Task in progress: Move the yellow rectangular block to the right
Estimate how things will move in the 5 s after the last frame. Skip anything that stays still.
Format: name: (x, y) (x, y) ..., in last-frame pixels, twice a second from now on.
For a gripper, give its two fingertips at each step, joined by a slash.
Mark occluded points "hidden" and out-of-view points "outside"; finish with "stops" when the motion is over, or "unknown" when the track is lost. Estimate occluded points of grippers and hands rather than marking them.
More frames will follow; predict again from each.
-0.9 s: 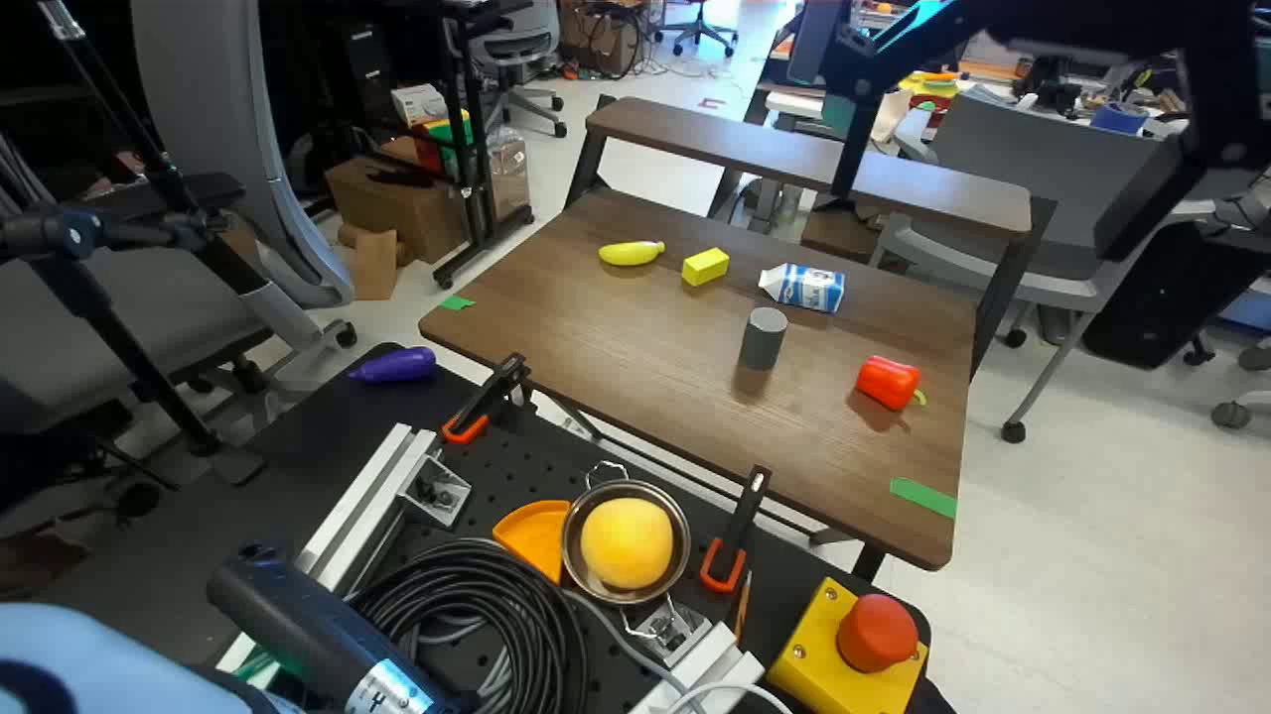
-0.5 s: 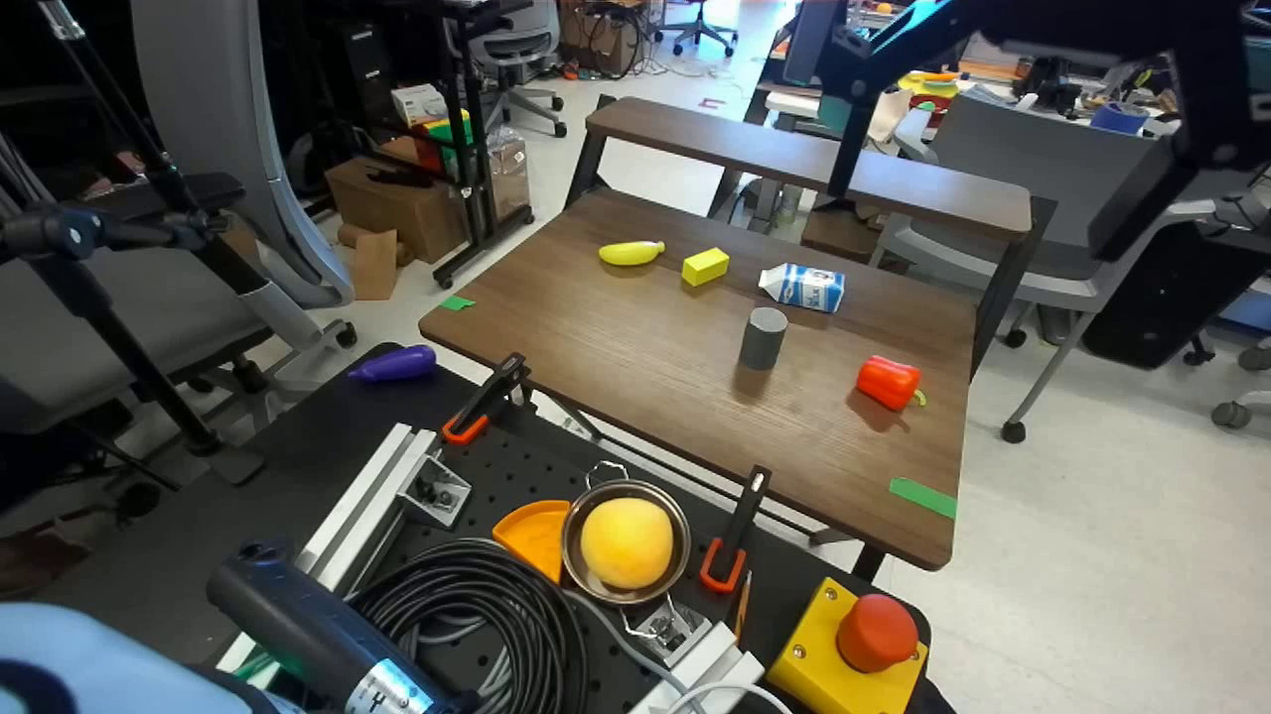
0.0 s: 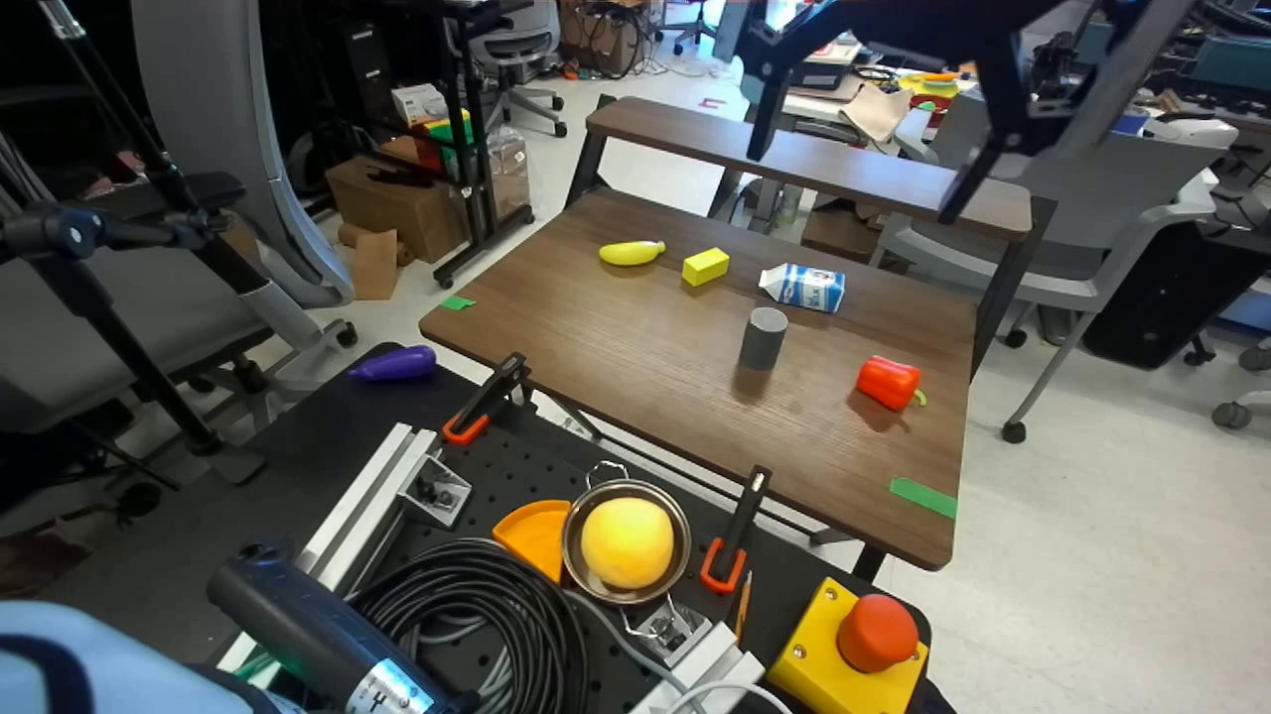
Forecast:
yellow rectangular block: (705, 266) (705, 266) (705, 266) (705, 266) (705, 266) (705, 266) (705, 266) (705, 266) (707, 267) (719, 261) (751, 252)
gripper: (945, 215)/(770, 160) (833, 206)/(737, 149) (787, 253)/(723, 201) (744, 279)/(694, 233) (754, 261)/(711, 218) (741, 253)/(701, 214) (717, 274)/(679, 236) (725, 288)/(692, 255) (722, 284)/(707, 270) (726, 275)/(711, 261) (773, 257)/(754, 246)

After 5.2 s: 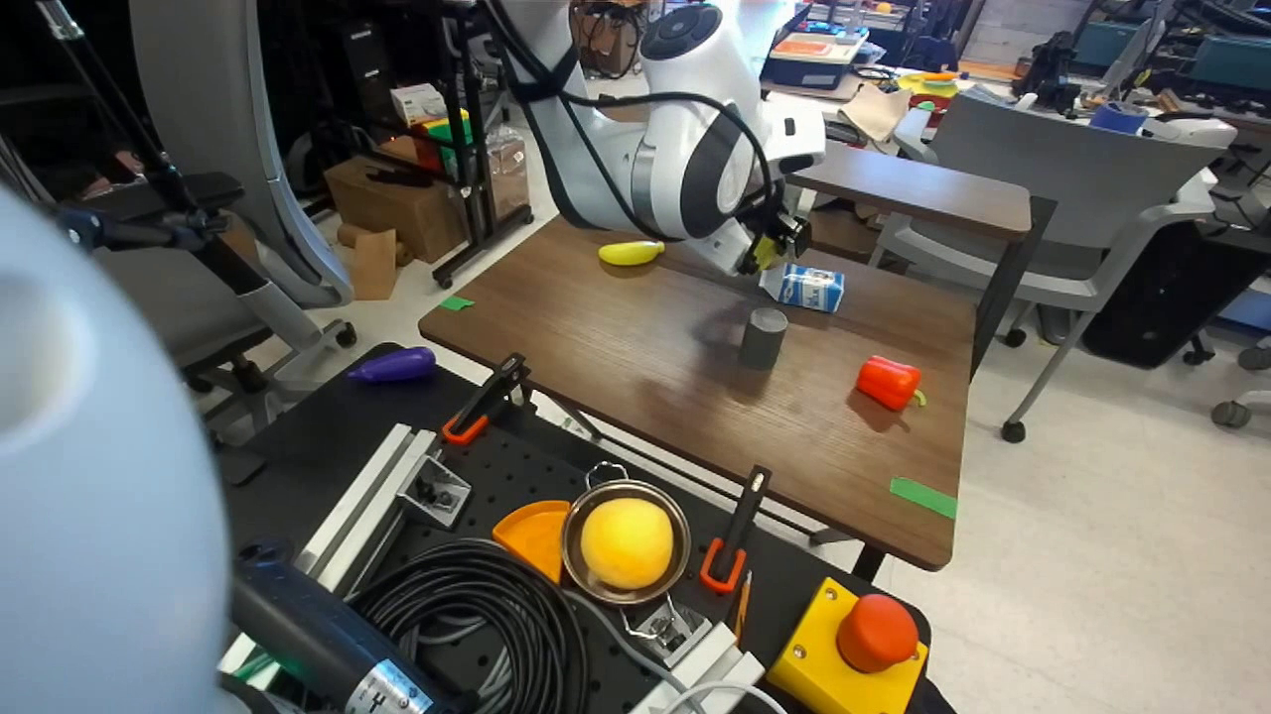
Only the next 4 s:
yellow rectangular block: (767, 248) (758, 270) (752, 282) (749, 275) (759, 274) (787, 296) (801, 318) stops
gripper: (783, 250)/(764, 239) (774, 281)/(756, 269) (773, 281)/(755, 272) (765, 273)/(746, 266) (773, 268)/(754, 262) (812, 280)/(787, 271) (821, 290)/(773, 270) stops

